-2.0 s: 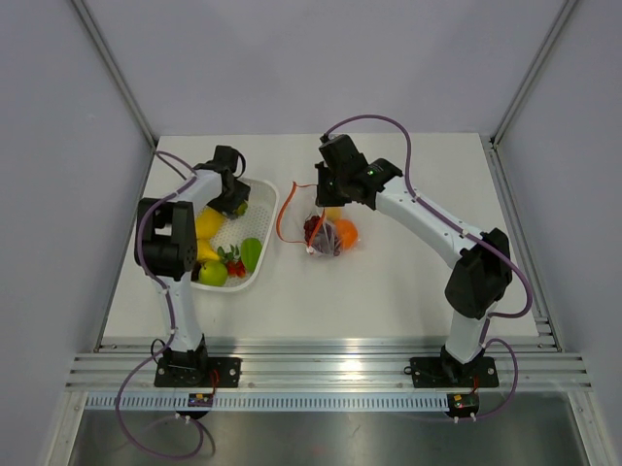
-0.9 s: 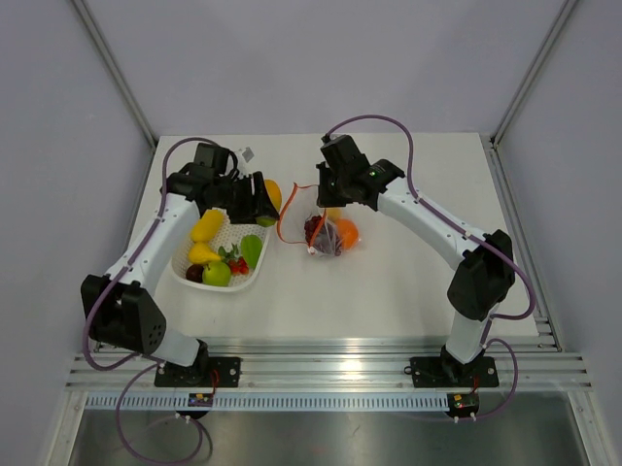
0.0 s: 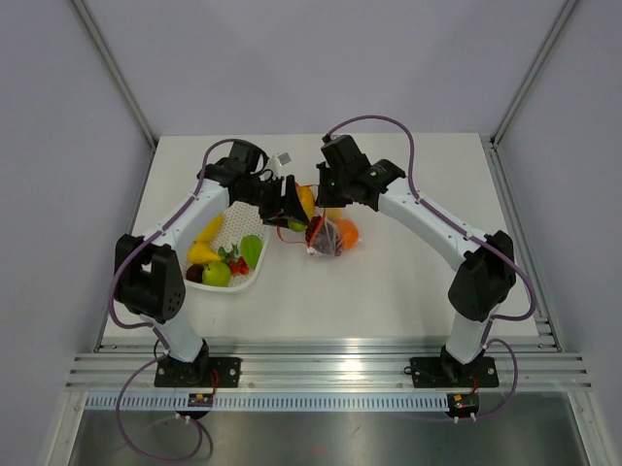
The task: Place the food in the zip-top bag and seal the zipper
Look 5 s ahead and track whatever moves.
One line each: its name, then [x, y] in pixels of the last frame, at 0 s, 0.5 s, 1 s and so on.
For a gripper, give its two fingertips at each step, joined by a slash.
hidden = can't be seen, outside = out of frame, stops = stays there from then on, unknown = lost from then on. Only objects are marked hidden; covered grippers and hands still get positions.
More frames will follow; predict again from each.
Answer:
yellow-green mango: [302, 208] [309, 226] stops
green pear: [217, 274] [217, 274] [217, 274] [217, 274] [217, 274] [218, 274] [219, 235] [233, 229] [239, 225] [240, 222] [260, 210]
robot's left gripper: [296, 226]/[309, 222] [284, 226]/[308, 222] [209, 222]/[239, 212] [192, 254]/[215, 245] [201, 267]/[219, 259] [208, 269]/[217, 266] [206, 229]/[215, 225] [221, 228]/[230, 224] [227, 224]/[236, 220] [229, 219]/[237, 216] [245, 207]/[252, 204]

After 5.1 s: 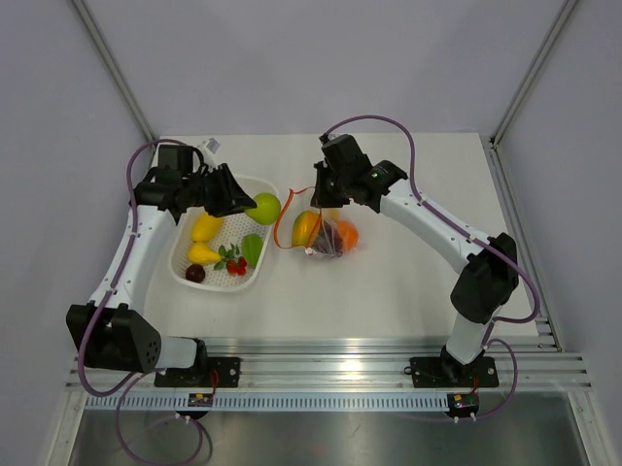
clear zip-top bag with orange zipper: [317, 224] [317, 225] [319, 227] [314, 225] [314, 225] [317, 225] [322, 215] [327, 198] stops
yellow-green mango: [306, 228] [306, 229] [307, 233] [301, 228] [301, 226] [304, 227] [312, 214] [321, 195] [320, 193] stops
green pear: [263, 208] [301, 222] [323, 231] [317, 234] [316, 234] [320, 235] [326, 230] [336, 217] [337, 213] [334, 208] [332, 206]
purple grape bunch: [325, 238] [326, 239] [331, 239] [325, 241] [325, 241] [328, 242] [328, 234] [328, 221] [320, 222] stops
orange: [344, 234] [344, 233] [346, 229] [341, 238] [341, 238] [344, 237] [341, 233] [333, 225] [324, 233] stops
robot's left gripper: [248, 207]/[255, 204] [286, 217]/[292, 215] [309, 224]/[316, 221] [287, 226]/[306, 223] [260, 231]/[285, 229] [278, 231]/[289, 229] [307, 171]/[307, 171] [313, 200]/[313, 200] [316, 186]/[316, 186] stops
robot's right gripper: [313, 203]/[313, 203] [313, 203]/[313, 203] [310, 204]/[310, 204] [310, 202]/[310, 202] [311, 202]/[311, 202] [313, 205]/[313, 205] [332, 168]/[332, 168] [340, 181]/[340, 181] [332, 167]/[361, 164] [346, 222]/[371, 215] [348, 226]/[361, 219]

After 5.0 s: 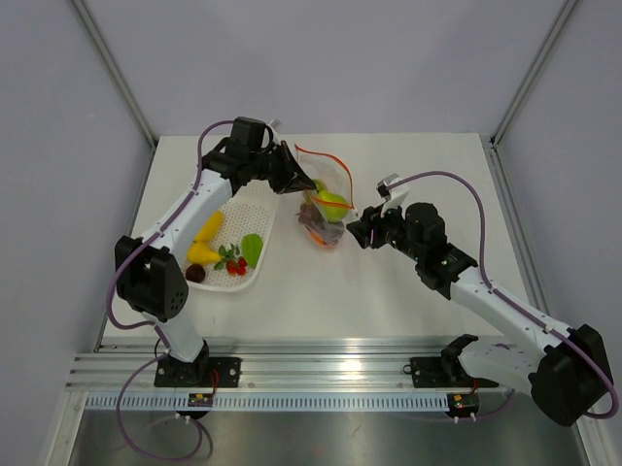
clear zip-top bag with orange zipper: [326, 197] [324, 200] [322, 211] [319, 215] [322, 221] [321, 222] [321, 222] [321, 223] [319, 226] stops
yellow-green mango: [316, 192] [313, 195] [305, 206] [299, 213] [303, 214] [303, 216] [302, 217] [302, 218] [301, 223] [299, 226] [297, 227]
green pear: [332, 206] [330, 207] [322, 210] [316, 216] [319, 220] [320, 223] [319, 224] [318, 226] stops
purple grape bunch: [320, 222] [322, 224] [328, 230] [333, 233] [334, 239] stops
orange: [324, 233] [327, 235] [337, 240] [342, 241] [346, 247] stops
robot's left gripper: [315, 185]/[315, 185] [315, 186]/[315, 186] [283, 195]/[306, 186] [280, 172]/[298, 187] [336, 188]/[339, 211] [354, 196]/[353, 209] [354, 205]/[352, 218] [357, 207]/[356, 217] [356, 212]/[356, 214] [351, 210]/[351, 212] [349, 211]/[349, 213]
robot's right gripper: [348, 225]/[360, 218] [348, 217]/[348, 217] [347, 211]/[347, 211] [352, 205]/[352, 205] [350, 215]/[350, 215] [351, 219]/[351, 219] [351, 220]/[351, 220] [351, 220]/[351, 220] [354, 218]/[354, 218] [355, 217]/[356, 214] [356, 216]/[357, 211]

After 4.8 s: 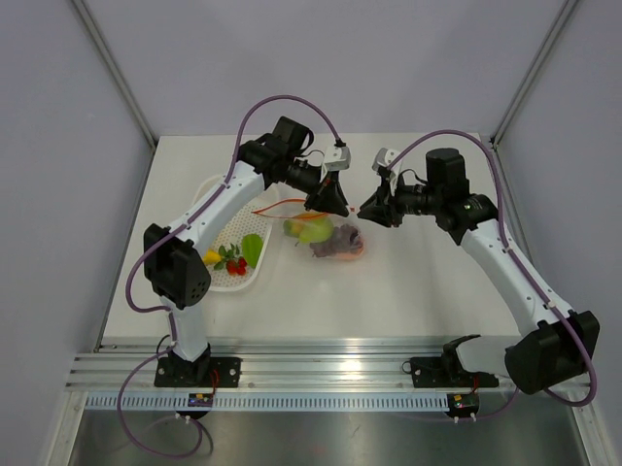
clear zip-top bag with orange zipper: [317, 228] [317, 228] [319, 230] [322, 231] [334, 227] [355, 211] [359, 201] [367, 156] [360, 195] stops
yellow-green mango: [297, 227] [297, 227] [299, 229] [302, 233] [315, 236] [333, 225] [336, 213] [344, 161] [349, 182] stops
green pear: [316, 229] [316, 229] [318, 230] [321, 232] [335, 229] [355, 213] [359, 202] [366, 154] [359, 205] stops
purple grape bunch: [336, 241] [336, 241] [339, 242] [343, 241] [354, 233] [369, 222] [374, 214] [379, 165] [381, 192] stops
orange: [349, 248] [349, 248] [351, 248] [354, 247] [362, 238] [377, 229] [383, 222] [388, 173] stops
robot's left gripper: [349, 211]/[349, 213] [349, 211]/[349, 213] [349, 211]/[349, 212] [351, 210]/[351, 212] [333, 212]/[333, 213] [307, 212]/[307, 214] [302, 208]/[302, 210] [313, 149]/[314, 150] [298, 192]/[315, 199] [255, 194]/[283, 199] unknown
robot's right gripper: [358, 214]/[360, 209] [351, 215]/[352, 211] [347, 214]/[347, 214] [355, 210]/[355, 210] [368, 192]/[368, 192] [399, 175]/[399, 175] [400, 172]/[400, 172] [412, 125]/[412, 125] [400, 177]/[429, 174] [423, 191]/[454, 204] unknown

